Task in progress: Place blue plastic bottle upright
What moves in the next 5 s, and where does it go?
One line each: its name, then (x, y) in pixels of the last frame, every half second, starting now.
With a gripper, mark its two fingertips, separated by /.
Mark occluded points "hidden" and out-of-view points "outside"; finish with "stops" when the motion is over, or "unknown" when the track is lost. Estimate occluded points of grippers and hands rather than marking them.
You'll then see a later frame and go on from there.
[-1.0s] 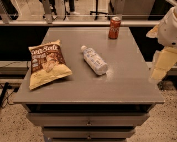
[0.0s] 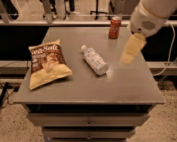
clear plastic bottle with blue and white label: (95, 60) (95, 60) (95, 60) (95, 60) (95, 60) (96, 60) (98, 57) (101, 55) (105, 47) (111, 33) (120, 24)
robot gripper with yellow fingers: (124, 64)/(128, 28) (104, 58)/(118, 29) (84, 52)/(107, 30) (83, 52)/(108, 36) (81, 54)/(107, 40) (81, 55)/(106, 42) (85, 54)/(105, 44) (89, 52)/(105, 45) (93, 44)/(106, 38) (99, 31)/(110, 24) (110, 20)/(119, 13)

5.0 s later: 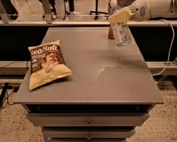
clear plastic bottle with blue and white label: (120, 24) (123, 26) (126, 27) (127, 29) (125, 34) (123, 38) (121, 41) (122, 43) (123, 45) (122, 47) (121, 47)
robot gripper with yellow fingers: (110, 20)/(119, 13) (113, 22)/(121, 14) (117, 24)/(124, 15) (119, 27)/(125, 17) (118, 33)/(124, 22) (117, 38)/(122, 26) (116, 41)/(121, 28) (118, 42)/(122, 29) (119, 45)/(123, 32) (121, 52)/(123, 31) (128, 58)/(131, 28)

